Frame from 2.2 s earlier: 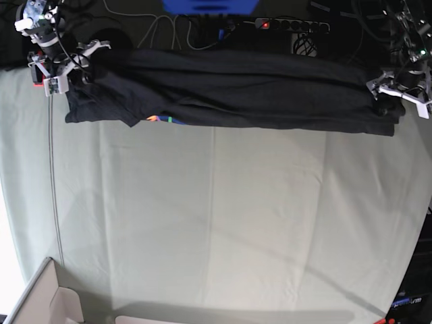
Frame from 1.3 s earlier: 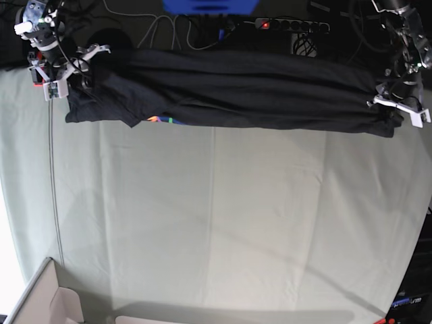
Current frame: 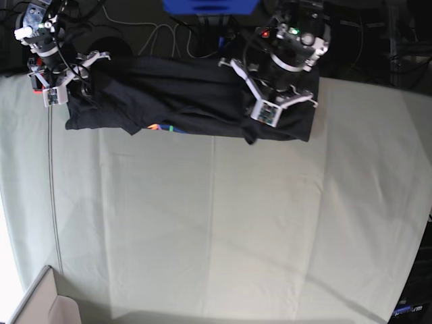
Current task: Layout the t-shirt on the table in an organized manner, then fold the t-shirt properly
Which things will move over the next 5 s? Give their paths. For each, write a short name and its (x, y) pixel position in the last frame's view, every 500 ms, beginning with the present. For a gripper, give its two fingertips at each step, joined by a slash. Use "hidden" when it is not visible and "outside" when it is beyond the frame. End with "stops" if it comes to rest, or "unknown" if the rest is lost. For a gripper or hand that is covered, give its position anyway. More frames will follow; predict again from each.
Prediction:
robot's left gripper: (250, 112)/(246, 111) (224, 114)/(221, 112) (223, 109)/(216, 105) (221, 115)/(192, 98) (272, 126)/(232, 109) (236, 88)/(203, 67) (292, 112)/(255, 97) (301, 106)/(266, 101) (290, 118)/(276, 116) (290, 117)/(276, 115) (286, 113)/(279, 112)
robot's right gripper: (90, 89)/(79, 91) (90, 89)/(78, 91) (90, 89)/(79, 91) (90, 89)/(78, 90) (90, 89)/(79, 90) (89, 93)/(78, 95) (90, 94)/(78, 95) (93, 100)/(70, 103) (87, 103)/(65, 104) (92, 100)/(72, 99) (91, 101)/(71, 100)

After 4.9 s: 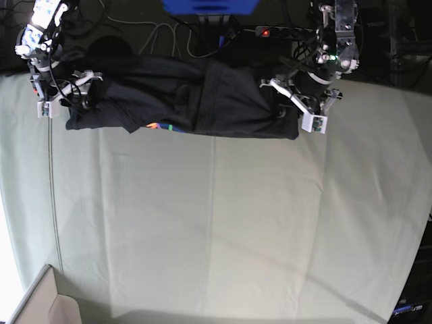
black t-shirt with colourful print: (186, 99) (186, 99) (188, 99) (187, 108) (199, 112) (219, 112) (240, 111) (245, 113) (247, 112) (249, 112) (251, 112)
robot's left gripper: (290, 113)/(277, 111) (284, 115)/(280, 115) (284, 117)/(281, 117) (285, 127)/(282, 126) (286, 133)/(283, 133) (287, 128)/(284, 127) (290, 129)/(281, 128) (296, 127)/(280, 124) (306, 129)/(277, 124) (379, 123)/(350, 126) (399, 117)/(372, 122)
robot's right gripper: (91, 101)/(71, 100) (91, 104)/(71, 103) (95, 107)/(92, 107) (82, 131)/(78, 131) (126, 138)/(122, 140) (241, 136)/(238, 140) (262, 136)/(259, 140) (257, 134)/(254, 138) (262, 141)/(259, 145) (272, 144)/(269, 148) (290, 142)/(288, 146)

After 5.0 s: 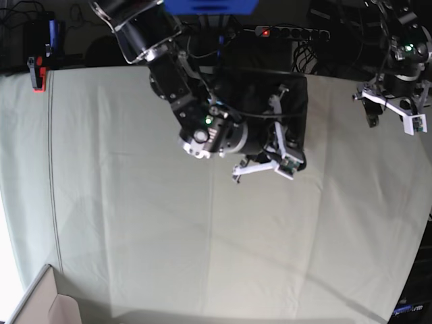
black t-shirt with colourful print: (251, 112) (252, 112) (255, 112) (255, 112) (255, 112) (253, 112) (251, 112) (237, 121) (213, 136) (190, 151) (182, 160)
robot's left gripper: (399, 117)/(372, 122) (399, 117)/(372, 122) (418, 117)/(392, 123) (344, 107)/(302, 103) (309, 113)/(273, 109) (293, 125)/(258, 121) (288, 126)/(253, 120) (271, 126)/(266, 125) (232, 169)/(228, 164) (172, 180)/(170, 173) (171, 179)/(170, 172)
robot's right gripper: (290, 142)/(288, 146) (303, 139)/(288, 164) (245, 136)/(226, 155) (188, 148)/(167, 163) (186, 140)/(165, 156) (186, 140)/(165, 156) (178, 148)/(157, 164) (175, 146)/(154, 162) (81, 158)/(58, 163) (33, 135)/(12, 134) (30, 132)/(9, 130)

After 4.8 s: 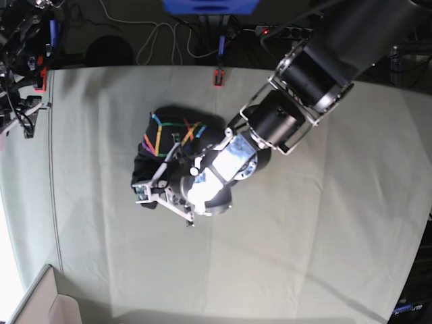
black t-shirt with colourful print: (181, 157) (183, 164) (183, 170) (183, 172) stops
robot's left gripper: (170, 179)/(169, 172) (176, 185)/(175, 179) (181, 199)/(176, 181) (182, 233)/(171, 194) (246, 278)/(216, 255) (373, 189)/(368, 188) (407, 122)/(407, 122) (401, 100)/(400, 100) (359, 46)/(359, 46) (311, 26)/(311, 26) (306, 20)/(306, 20)
robot's right gripper: (30, 132)/(9, 130) (33, 132)/(12, 129) (33, 131)/(12, 129) (39, 129)/(18, 126) (40, 164)/(33, 164) (146, 182)/(144, 183) (169, 131)/(168, 132) (151, 122)/(150, 123) (87, 70)/(86, 70) (93, 28)/(92, 28) (128, 12)/(127, 12)

